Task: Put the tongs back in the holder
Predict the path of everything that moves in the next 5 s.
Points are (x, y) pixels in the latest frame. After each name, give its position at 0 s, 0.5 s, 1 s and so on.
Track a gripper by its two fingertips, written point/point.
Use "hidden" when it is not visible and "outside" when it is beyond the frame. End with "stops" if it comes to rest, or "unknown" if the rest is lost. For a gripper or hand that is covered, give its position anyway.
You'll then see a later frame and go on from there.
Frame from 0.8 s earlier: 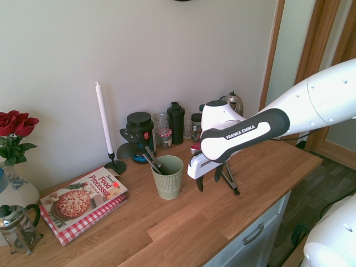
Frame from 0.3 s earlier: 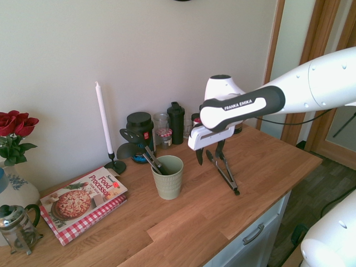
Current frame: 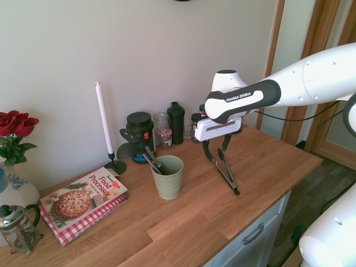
metal tongs with black tips: (224, 171) (224, 171) (224, 171) (224, 171) (224, 171) (221, 165) (211, 142) (194, 114) (184, 124) (176, 144) (170, 158)
robot gripper: (210, 159)/(223, 151) (207, 164)/(222, 159) (205, 165)/(220, 160) (208, 166)/(218, 163) (211, 167)/(215, 165) (209, 158)/(212, 157) (205, 132)/(208, 131) (190, 100)/(193, 99) (179, 110)/(182, 109) (170, 131)/(173, 130) (163, 148)/(166, 146)

